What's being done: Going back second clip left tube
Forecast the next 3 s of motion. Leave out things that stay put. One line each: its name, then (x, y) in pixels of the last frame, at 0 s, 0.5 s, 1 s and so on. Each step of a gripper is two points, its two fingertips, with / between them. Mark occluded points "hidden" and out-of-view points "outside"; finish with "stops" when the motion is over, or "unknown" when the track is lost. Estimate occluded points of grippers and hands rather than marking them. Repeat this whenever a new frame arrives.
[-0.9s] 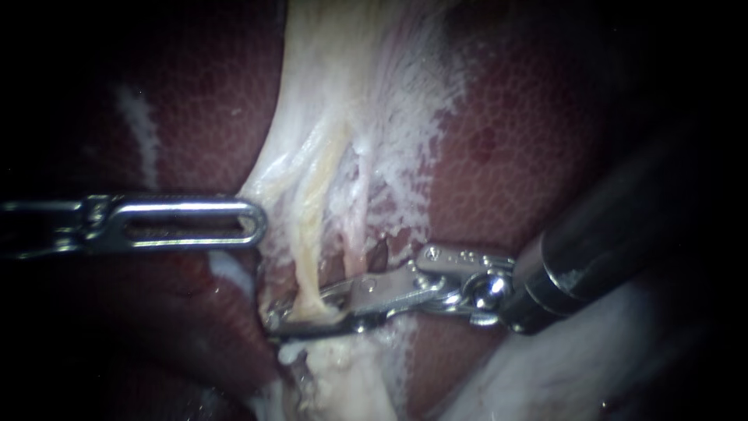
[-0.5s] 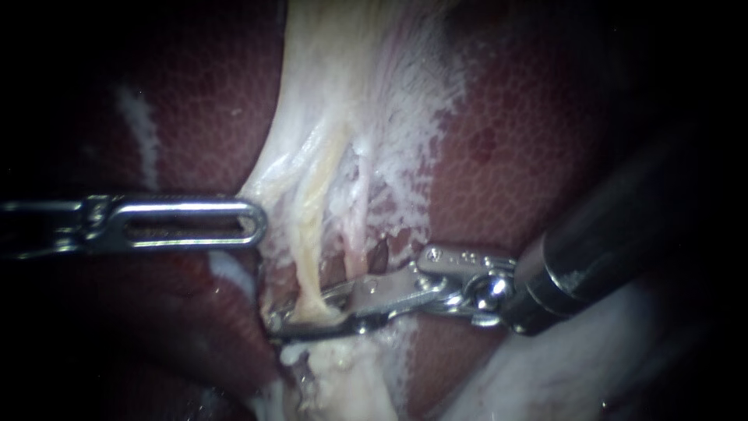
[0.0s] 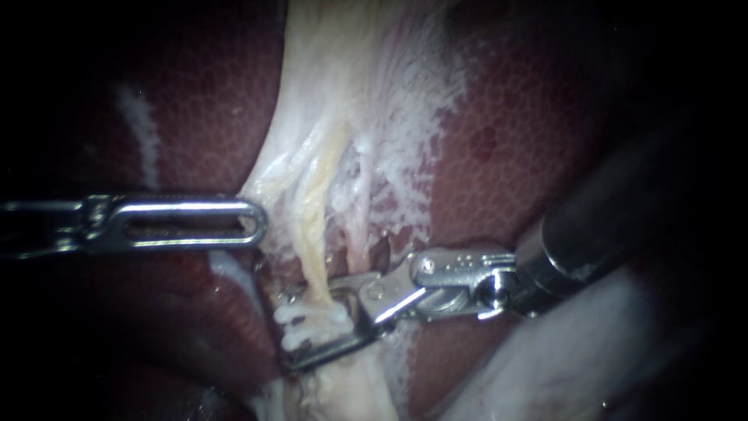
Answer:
white surgical clip: (311, 312) (314, 313) (317, 314) (319, 315) (322, 314) (332, 313) (340, 312)
pale gallbladder with ducts: (334, 146) (334, 146) (334, 146) (334, 146) (335, 147) (341, 149) (352, 150)
left gripper: (267, 220)/(262, 227) (267, 220)/(262, 227) (267, 220)/(262, 227) (267, 220)/(262, 227) (271, 221)/(266, 228) (295, 227)/(290, 233) (324, 227)/(318, 233)
right gripper: (268, 290)/(286, 367) (322, 272)/(338, 351) (377, 254)/(389, 335) (427, 232)/(436, 314) (451, 199)/(460, 285) stops

